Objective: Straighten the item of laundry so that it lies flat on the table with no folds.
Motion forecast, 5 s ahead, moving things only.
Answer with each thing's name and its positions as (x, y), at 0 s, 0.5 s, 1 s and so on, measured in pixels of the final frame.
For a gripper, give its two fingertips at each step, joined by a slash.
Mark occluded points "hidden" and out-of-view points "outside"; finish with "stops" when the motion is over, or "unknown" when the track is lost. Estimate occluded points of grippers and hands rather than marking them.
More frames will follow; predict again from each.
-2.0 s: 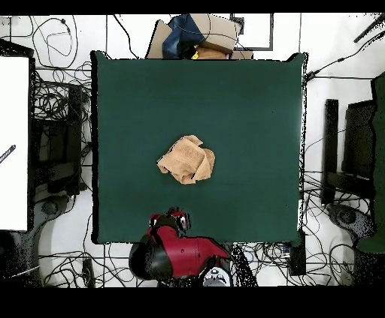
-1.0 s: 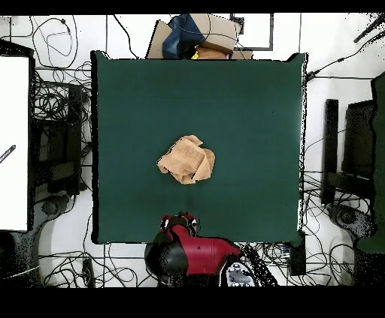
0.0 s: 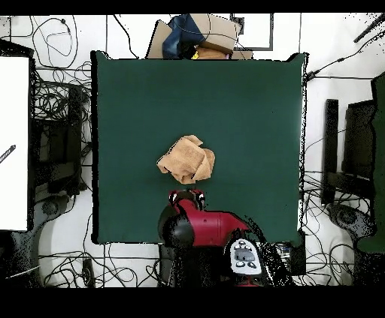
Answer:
gripper: (190, 187)/(190, 187) (198, 170)/(198, 170) (198, 167)/(198, 167) (194, 170)/(198, 170) (191, 169)/(202, 168) (193, 169)/(204, 168) (194, 165)/(206, 164) (194, 165)/(206, 165) (193, 170)/(204, 169) (192, 172)/(203, 171) (194, 172)/(201, 171)

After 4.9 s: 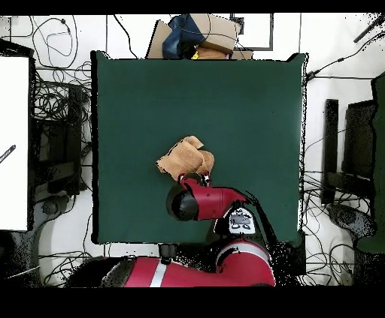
tan towel: (186, 161) (186, 161) (186, 161) (187, 161) (191, 161) (194, 162) (194, 162) (188, 165) (177, 167) (182, 166) (201, 164)
gripper: (192, 172)/(203, 171) (197, 172)/(197, 172) (197, 172)/(197, 172) (204, 170)/(204, 170) (214, 168)/(214, 168) (215, 167)/(215, 167) (207, 167)/(207, 167) (175, 175)/(175, 175) (156, 179)/(156, 179) (177, 177)/(177, 177) (213, 177)/(213, 177)

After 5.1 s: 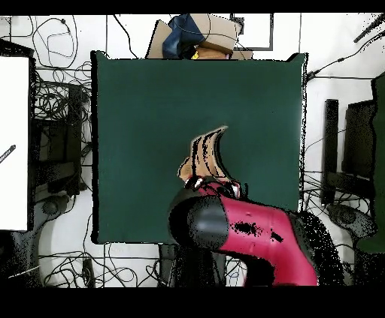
tan towel: (205, 163) (219, 176) (233, 169) (248, 162) (247, 164) (249, 171) (259, 179) (271, 186) (280, 191) (288, 199) (289, 200)
gripper: (217, 179)/(217, 179) (244, 189)/(244, 189) (260, 183)/(260, 183) (264, 185)/(264, 185) (265, 189)/(265, 189) (267, 202)/(267, 202) (284, 210)/(284, 210) (300, 216)/(300, 216) (312, 226)/(312, 226) (321, 232)/(321, 232) (323, 235)/(323, 235)

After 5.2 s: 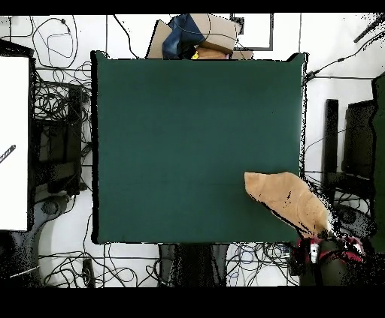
tan towel: (290, 200) (284, 190) (261, 189) (255, 182) (268, 190) (307, 205) (301, 198) (288, 194) (277, 192) (271, 191) (265, 187)
gripper: (323, 233)/(323, 233) (314, 222)/(314, 222) (290, 219)/(290, 219) (275, 210)/(275, 210) (298, 220)/(298, 220) (336, 240)/(336, 240) (338, 233)/(338, 233) (320, 221)/(320, 221) (294, 210)/(294, 210) (273, 203)/(273, 203) (254, 197)/(254, 197)

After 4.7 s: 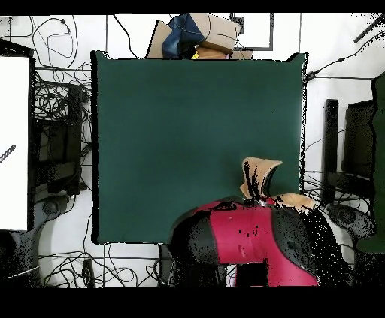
tan towel: (268, 190) (263, 185) (252, 181) (245, 179) (238, 178) (233, 178) (230, 180) (226, 184) (221, 187) (217, 189) (214, 191)
gripper: (265, 201)/(265, 201) (248, 194)/(248, 194) (233, 188)/(233, 188) (225, 186)/(225, 186) (216, 184)/(216, 184) (208, 184)/(208, 184) (203, 189)/(203, 189) (200, 198)/(200, 198) (194, 204)/(194, 204) (188, 209)/(188, 209) (184, 213)/(184, 213)

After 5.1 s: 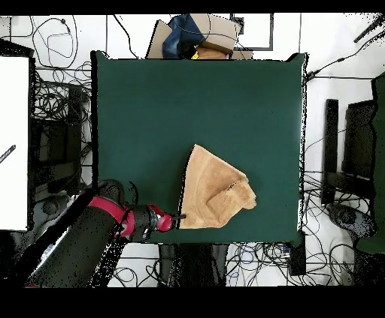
tan towel: (214, 191) (210, 193) (209, 191) (209, 191) (208, 192) (208, 194) (209, 196) (209, 198) (209, 199) (208, 198) (206, 196)
gripper: (182, 214)/(182, 214) (173, 214)/(173, 214) (171, 210)/(171, 210) (170, 209)/(170, 209) (168, 207)/(168, 207) (166, 205)/(166, 205) (164, 203)/(164, 203) (163, 203)/(163, 203) (163, 203)/(163, 203) (163, 199)/(163, 199) (158, 195)/(158, 195)

